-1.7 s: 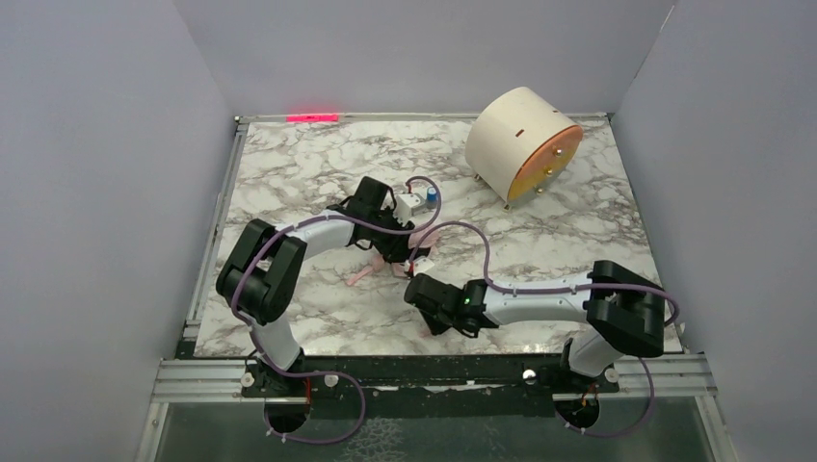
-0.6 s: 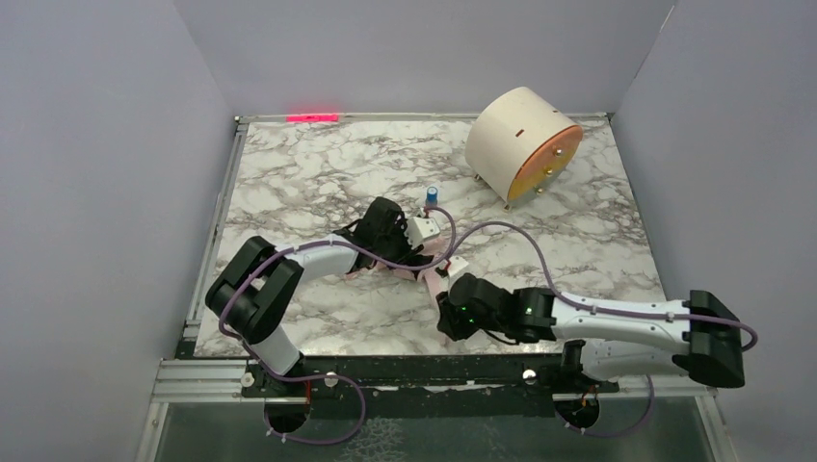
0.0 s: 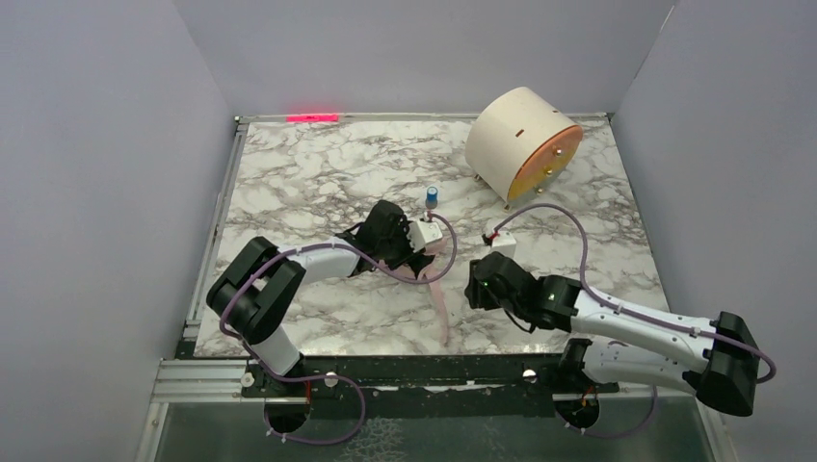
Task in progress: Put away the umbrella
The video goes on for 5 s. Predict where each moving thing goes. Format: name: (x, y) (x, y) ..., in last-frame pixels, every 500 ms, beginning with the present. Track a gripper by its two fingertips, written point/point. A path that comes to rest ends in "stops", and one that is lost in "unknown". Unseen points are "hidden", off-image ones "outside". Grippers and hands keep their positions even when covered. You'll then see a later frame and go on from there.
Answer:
robot's left gripper: (407, 246)/(411, 255) (411, 248)/(414, 257) (413, 252)/(415, 261) (414, 252)/(415, 261) (414, 252)/(416, 261) (414, 253)/(415, 262) (404, 246)/(412, 265) (367, 225)/(393, 246) (357, 214)/(385, 232) (372, 203)/(398, 224) (400, 231)/(413, 252)
robot's right gripper: (467, 289)/(481, 287) (463, 213)/(485, 212) (442, 201)/(454, 186) (441, 238)/(440, 218) (427, 255)/(424, 235) (427, 256)/(426, 249) stops

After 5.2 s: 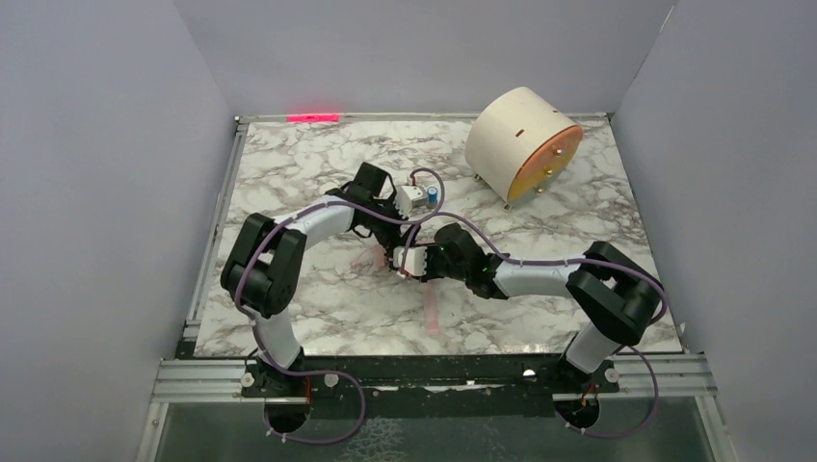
pink folded umbrella: (414, 259) (415, 259) (417, 259) (416, 259) (416, 261) (420, 267) (424, 271) (424, 272) (424, 272) (419, 265) (420, 259)
robot's left gripper: (402, 235)/(415, 255) (405, 250)/(410, 260) (410, 254)/(414, 263) (404, 257)/(407, 267) (411, 258)/(414, 270) (412, 260)/(414, 272) (413, 261)/(414, 273) (412, 261)/(413, 272) (412, 261)/(413, 272) (403, 255)/(408, 277) (366, 235)/(391, 258)
robot's right gripper: (424, 259)/(425, 249) (424, 259)/(425, 250) (439, 274)/(442, 252) (451, 254)/(470, 236) (453, 230)/(474, 217) (442, 258)/(447, 237) (440, 264)/(440, 243) (437, 270)/(436, 247) (434, 280)/(434, 258) (432, 276)/(433, 264) (434, 270)/(436, 256)

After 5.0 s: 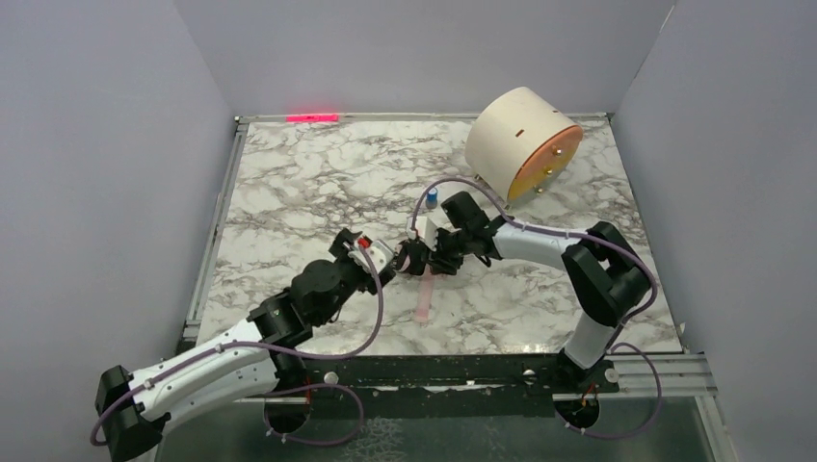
robot's left gripper: (365, 234)/(390, 257) (338, 206)/(368, 217) (385, 214)/(401, 241) (406, 223)/(412, 248) (415, 254)/(416, 272) (413, 261)/(414, 271) (413, 261)/(414, 271) (410, 258)/(414, 268) stops
robot's right gripper: (434, 270)/(436, 256) (428, 268)/(431, 254) (432, 268)/(436, 255) (432, 270)/(435, 256) (432, 270)/(435, 256) (432, 274)/(437, 252) (438, 282)/(452, 255) (440, 269)/(467, 257) (440, 287)/(459, 286) (439, 287)/(457, 290) (464, 263)/(481, 270)

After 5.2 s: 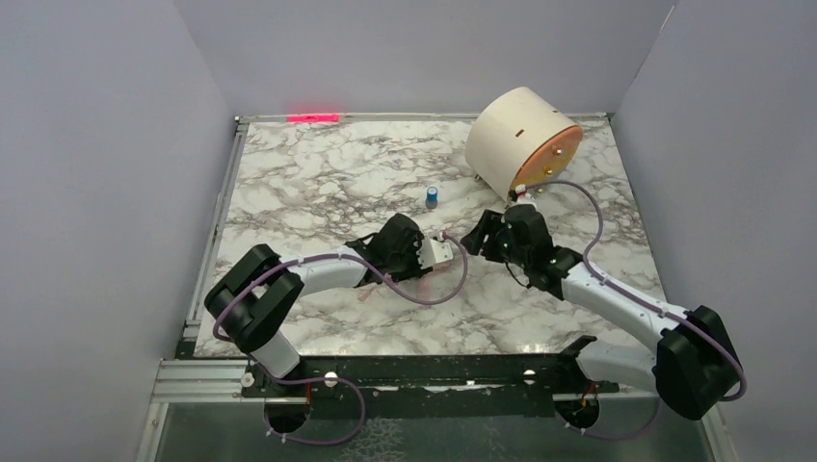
robot's right gripper: (463, 240)/(482, 244) (464, 281)/(483, 282) (424, 296)/(449, 285) (411, 289)/(434, 280) (423, 285)/(430, 283) (439, 283)/(439, 283) (452, 287)/(452, 287) (455, 293)/(455, 293) (455, 298)/(467, 300) (454, 297)/(463, 306) (450, 289)/(456, 299)

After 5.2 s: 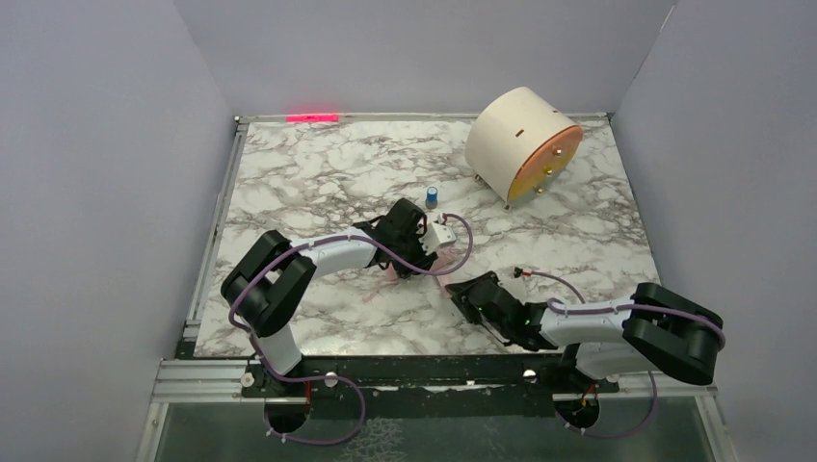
robot's right gripper: (450, 286)/(455, 297) (453, 283)/(462, 289) (465, 279)/(476, 282) (457, 284)/(468, 290) (448, 283)/(461, 296) (449, 285)/(464, 300) (440, 278)/(454, 294) (428, 263)/(440, 276) (432, 262)/(443, 271) (442, 277)/(447, 283) (451, 286)/(455, 290)

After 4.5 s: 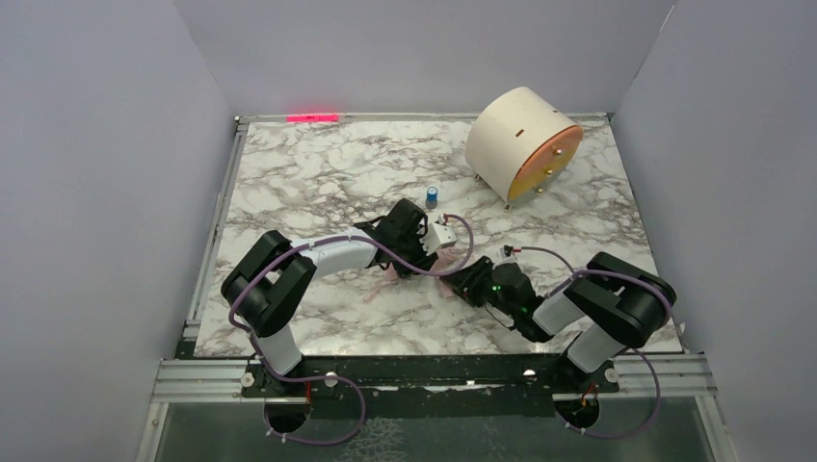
robot's right gripper: (442, 277)/(447, 283) (451, 286)/(455, 290) (446, 283)/(450, 287) (447, 285)/(451, 290) (449, 288)/(452, 291) (447, 286)/(447, 286) (449, 271)/(449, 271) (444, 259)/(444, 259) (444, 250)/(444, 250) (443, 247)/(443, 247) (439, 240)/(441, 244)

